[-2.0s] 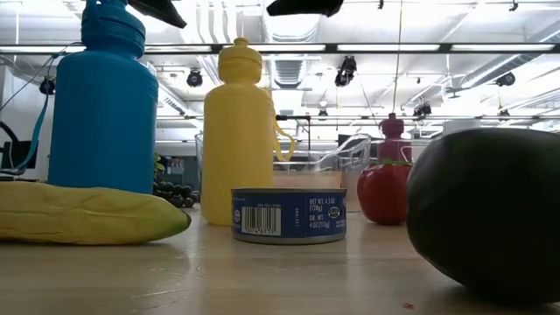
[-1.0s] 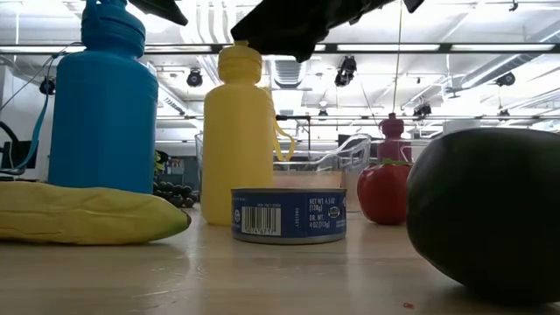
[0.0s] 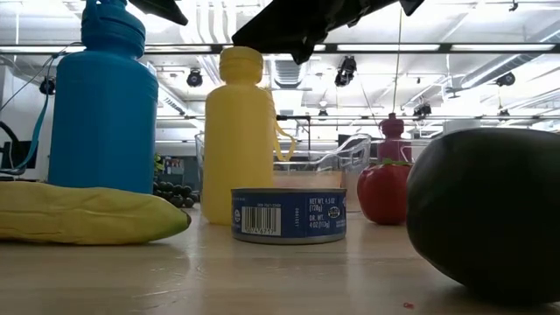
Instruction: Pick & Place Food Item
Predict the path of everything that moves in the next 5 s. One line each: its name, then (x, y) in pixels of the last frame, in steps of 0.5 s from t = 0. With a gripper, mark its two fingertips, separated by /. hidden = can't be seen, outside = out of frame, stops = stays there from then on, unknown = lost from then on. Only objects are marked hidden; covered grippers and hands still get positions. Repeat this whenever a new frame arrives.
yellow water bottle: (240, 137) (256, 89) (292, 42) (336, 42) (358, 80) (367, 125) (370, 141) (368, 155) (365, 161) stops
robot's right gripper: (235, 45)/(236, 48) (248, 10)/(249, 14) outside outside (359, 43)/(362, 44) (365, 74)/(369, 74) (367, 87)/(371, 87) (364, 107)/(367, 107) (355, 116)/(361, 117) (351, 110)/(365, 112) (350, 77)/(366, 83)

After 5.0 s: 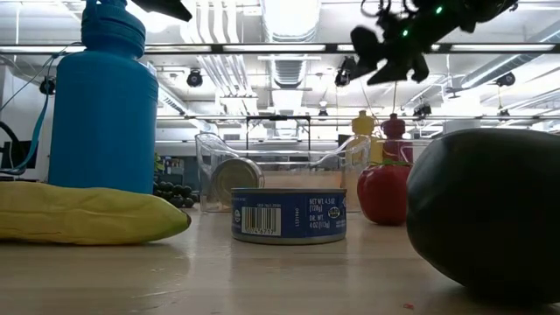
robot's right gripper: (350, 77)/(366, 83) (352, 38)/(361, 44) (349, 19)/(350, 22) (358, 17)/(358, 17) (361, 17)/(361, 17) (362, 14)/(360, 17) (364, 9)/(358, 22) (366, 9)/(358, 25) (367, 7)/(357, 27) (369, 11)/(358, 31) (397, 27)/(376, 51)

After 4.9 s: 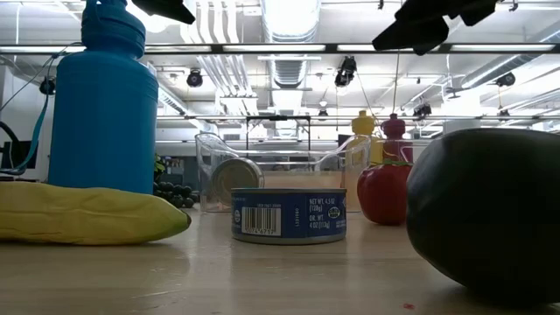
red tomato: (388, 193) (388, 193) (388, 193) (388, 193) (388, 193) (388, 193) (388, 193) (388, 193) (388, 192) (383, 186) (374, 175)
robot's right gripper: (396, 23)/(375, 47) (402, 48)/(380, 70) (399, 89)/(368, 101) (394, 128)/(367, 137) (399, 163)/(372, 165) (400, 182)/(372, 181) (406, 193)/(377, 189) (410, 199)/(379, 194) (400, 195)/(377, 192) (394, 189)/(374, 189) (379, 177)/(364, 179)

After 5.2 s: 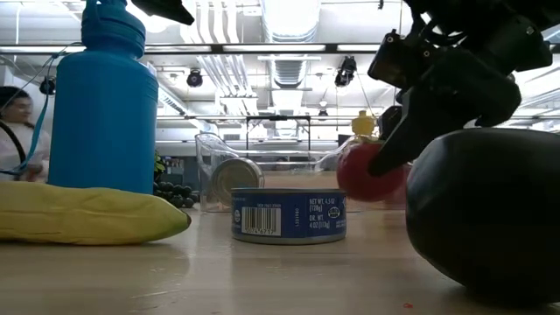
red tomato: (371, 171) (366, 160) (348, 131) (321, 83) (294, 35) (304, 76) (300, 117) (303, 138) (306, 158) (306, 163) hidden
robot's right gripper: (370, 173)/(360, 175) (364, 158)/(354, 165) (346, 127)/(339, 139) (300, 37)/(306, 53) (285, 31)/(297, 42) (294, 75)/(308, 81) (292, 117)/(305, 120) (293, 136)/(307, 137) (295, 159)/(309, 158) stops

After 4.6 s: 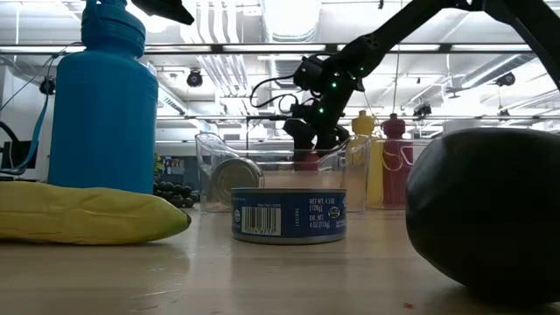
robot's left gripper: (193, 21)/(179, 6) (193, 21)/(179, 6) (193, 21)/(179, 6) (193, 21)/(180, 6) (193, 22)/(179, 6) (193, 21)/(180, 6) (193, 22)/(179, 6) (193, 21)/(179, 5) (177, 1)/outside outside (145, 6)/outside
robot's right gripper: (295, 162)/(311, 161) (293, 162)/(312, 161) (289, 125)/(308, 127) (290, 76)/(303, 82) (296, 66)/(302, 71) (327, 62)/(322, 72) (338, 56)/(327, 70) (336, 78)/(325, 90) (338, 85)/(327, 96) (337, 83)/(326, 94) (334, 80)/(324, 91)

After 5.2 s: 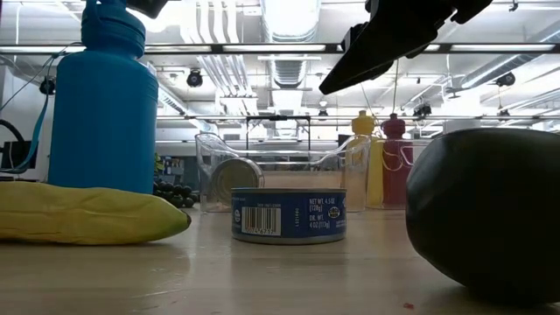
blue water bottle: (104, 118) (106, 119) (107, 120) (107, 120) (105, 119) (105, 119) (146, 89) (188, 58) (247, 35) (306, 50) (336, 88)
robot's left gripper: (144, 6)/outside (146, 10)/outside (137, 17)/(117, 6) (133, 20)/(112, 9) (129, 18)/(113, 10) (131, 15)/(115, 7) outside outside outside outside (343, 5)/outside
robot's right gripper: (334, 79)/(323, 91) (333, 79)/(323, 90) (333, 79)/(323, 91) (333, 79)/(323, 91) (333, 79)/(323, 91) (333, 79)/(323, 91) (334, 79)/(324, 90) (359, 43)/(345, 60) (393, 4)/(376, 30) outside/(400, 19) outside/(408, 22)

